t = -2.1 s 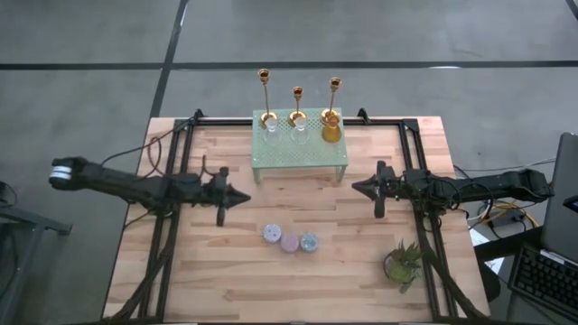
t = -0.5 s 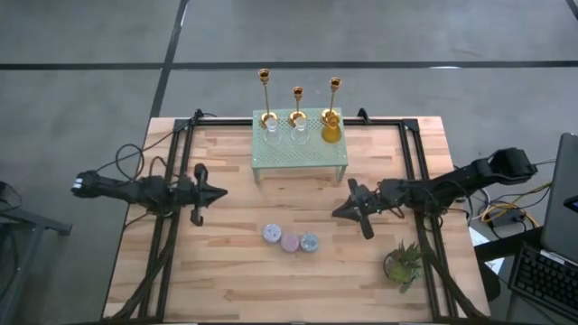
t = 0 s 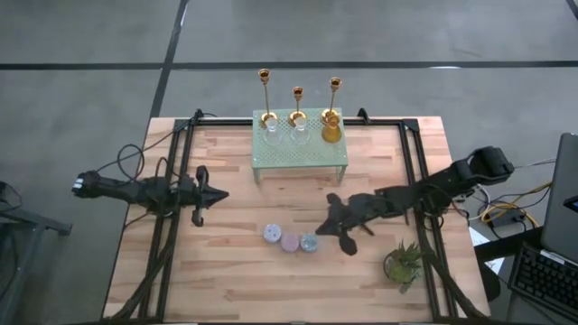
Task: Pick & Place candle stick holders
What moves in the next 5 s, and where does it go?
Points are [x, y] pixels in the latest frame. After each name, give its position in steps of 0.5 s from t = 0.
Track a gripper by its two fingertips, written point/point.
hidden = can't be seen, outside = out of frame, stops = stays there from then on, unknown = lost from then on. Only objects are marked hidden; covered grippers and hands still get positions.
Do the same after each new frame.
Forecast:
robot's right gripper: [316, 233]/[316, 232] [314, 244]/[314, 244] [310, 246]/[310, 246] [310, 249]/[309, 236] [313, 254]/[309, 232] [311, 257]/[306, 235] stops

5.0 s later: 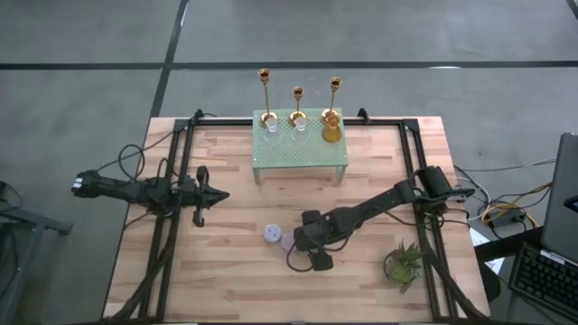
blue patterned candle tin: [309, 242] hidden [314, 234] [318, 215] [323, 182] [328, 158] [331, 152] stops
robot's right gripper: [308, 255]/[305, 237] [308, 255]/[304, 237] [311, 250]/[308, 232] [316, 230]/[315, 212] [316, 189]/[322, 173] [320, 167]/[329, 152] [322, 162]/[331, 148] [322, 161]/[331, 148] [323, 161]/[332, 147] [322, 157]/[331, 144] [319, 156]/[328, 143]

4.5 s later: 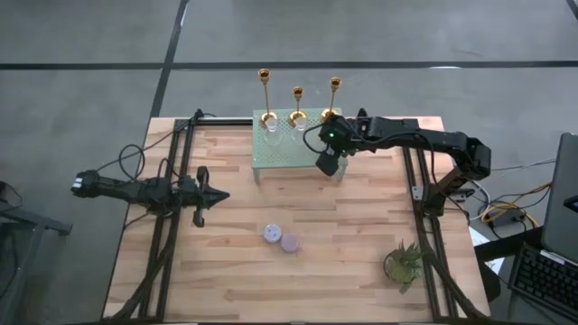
robot's right gripper: [322, 157]/[331, 144] [319, 156]/[328, 143] [320, 155]/[329, 141] [319, 156]/[329, 140] [317, 154]/[328, 137] [317, 150]/[327, 132] [311, 169]/[318, 149] [298, 216]/[297, 209] [303, 232]/[303, 232] [336, 221]/[336, 221] [354, 207]/[354, 207]

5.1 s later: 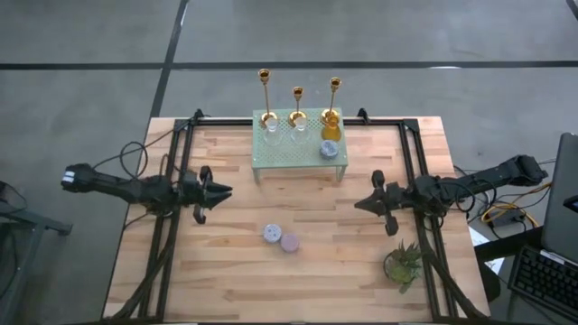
lavender patterned candle tin: [272, 233] [272, 233] [272, 233] [272, 233] [272, 233] [272, 233] [272, 232] [274, 225] [280, 211] [285, 196] [292, 178]
robot's left gripper: [234, 191]/[234, 196] [256, 203]/[254, 223] [270, 214]/[268, 237] [274, 222]/[272, 244] [274, 223]/[273, 245] [275, 224]/[274, 244] [275, 223]/[274, 241] [274, 223]/[274, 241] [273, 212]/[275, 230] [284, 188]/[290, 206] [285, 145]/[297, 160]

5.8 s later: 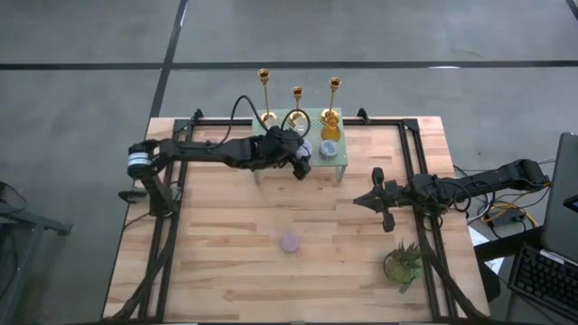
pink candle tin: [289, 242] [289, 242] [289, 242] [289, 242] [289, 242] [289, 242] [290, 245] [289, 244] [289, 243] [279, 206] [271, 160]
robot's left gripper: [296, 141]/[308, 155] [296, 141]/[308, 156] [299, 136]/[311, 155] [297, 167]/[302, 191] [288, 213]/[287, 237] [289, 227]/[287, 250] [292, 234]/[290, 257] [294, 236]/[292, 257] [293, 234]/[292, 253] [281, 197]/[285, 216] [268, 149]/[279, 163]

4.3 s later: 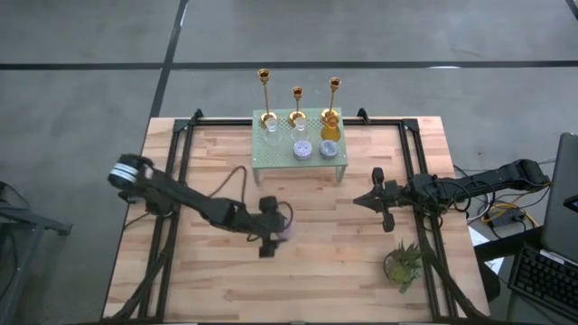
pink candle tin: [284, 231] [273, 169] [268, 146] [271, 147] [273, 149] stops
robot's left gripper: [288, 222]/[288, 240] [271, 162]/[281, 177] [264, 138]/[276, 150] [268, 141]/[280, 153] [270, 141]/[283, 153] [270, 141]/[285, 156] [270, 135]/[285, 151] [274, 136]/[287, 153] [282, 191]/[283, 195] [257, 207]/[257, 207] [242, 206]/[242, 206]

